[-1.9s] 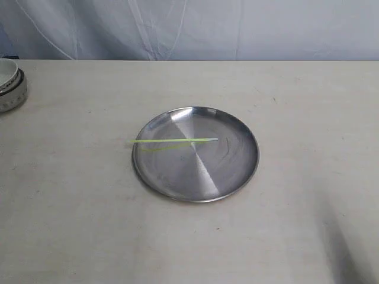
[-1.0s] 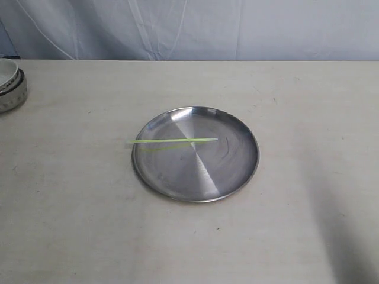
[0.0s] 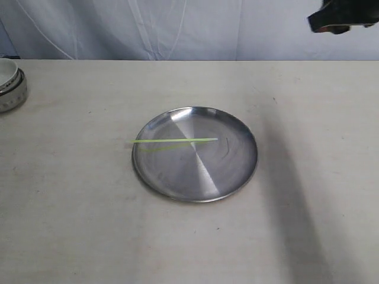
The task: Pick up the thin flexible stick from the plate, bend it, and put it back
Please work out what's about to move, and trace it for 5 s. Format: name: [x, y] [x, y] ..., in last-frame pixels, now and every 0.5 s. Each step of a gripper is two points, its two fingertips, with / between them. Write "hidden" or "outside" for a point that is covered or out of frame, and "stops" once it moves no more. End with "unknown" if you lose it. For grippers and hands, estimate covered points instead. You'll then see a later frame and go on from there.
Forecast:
thin yellow-green glow stick: [172, 140] [172, 140] [172, 140] [172, 140] [175, 134] [161, 102] [156, 98] [152, 100] [147, 100] [142, 104] [134, 113]
robot's left gripper: outside outside outside outside outside outside outside outside [73, 65]/[77, 55] [105, 83]/[115, 60] [112, 74]/[113, 73]
robot's right gripper: [320, 26]/[344, 16] [215, 104]/[223, 86] [199, 139]/[204, 121] [198, 147]/[203, 128] [200, 141]/[201, 139] [193, 118]/[193, 117] [192, 128]/[193, 126] [192, 137]/[194, 135] [186, 136]/[187, 134] [173, 135]/[174, 133] [159, 144]/[161, 142]

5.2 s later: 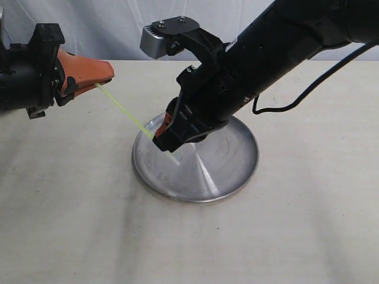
thin yellow-green glow stick: [131, 117] [133, 118] [137, 115] [146, 108] [151, 99] [153, 90] [152, 82] [151, 75] [148, 67] [146, 59] [145, 56]
robot's left gripper: [112, 73]/[113, 71] [113, 73]/[114, 72] [114, 73]/[114, 72] [127, 82]/[128, 81] [131, 70]/[132, 69] [140, 75]/[140, 74] [143, 78]/[144, 77] [142, 78]/[143, 77] [141, 76]/[142, 75] [139, 70]/[140, 69] [139, 68]/[141, 67]
robot's right gripper: [158, 142]/[161, 139] [138, 135]/[165, 113] [126, 130]/[142, 119] [137, 133]/[138, 132] [142, 115]/[143, 115] [147, 107]/[148, 107] [146, 88]/[147, 88] [146, 87]/[147, 87] [143, 81]/[144, 81] [138, 70]/[139, 71] [136, 65]/[137, 66]

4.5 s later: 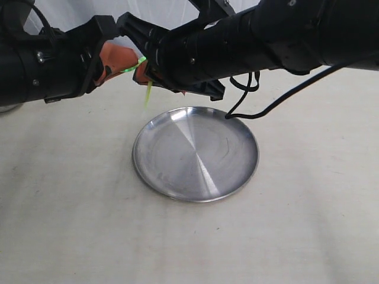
thin yellow-green glow stick: [146, 59] [145, 56] [143, 53] [143, 52] [142, 52] [142, 51] [150, 70] [168, 83] [179, 89] [189, 87] [204, 92]
robot's left gripper: [139, 70]/[140, 69] [139, 68]/[141, 67] [139, 66]/[140, 66] [138, 66]/[139, 65] [138, 66]/[139, 65] [138, 66]/[139, 65] [142, 72]/[143, 71] [148, 81]/[149, 79] [155, 87]/[156, 85] [145, 90]/[151, 81] [125, 95]/[142, 68]
robot's right gripper: [138, 70]/[139, 71] [136, 65]/[137, 66] [135, 62]/[136, 63] [130, 62]/[131, 63] [129, 61]/[130, 62] [132, 61]/[133, 62] [146, 75]/[147, 75] [166, 93]/[167, 92] [187, 107]/[188, 106] [203, 102]/[204, 102] [210, 108]/[211, 107]

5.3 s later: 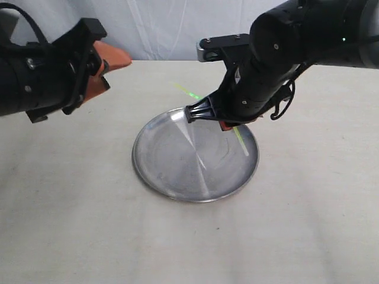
thin yellow-green glow stick: [216, 106] [215, 150] stops
robot's left gripper: [112, 83]/[131, 57] [71, 18]/[71, 17] [38, 14]/[39, 14] outside outside outside outside outside outside outside outside
robot's right gripper: [222, 124]/[223, 123] [211, 122]/[232, 119] [236, 86]/[238, 85] [361, 5]/[362, 5] outside outside outside outside stops

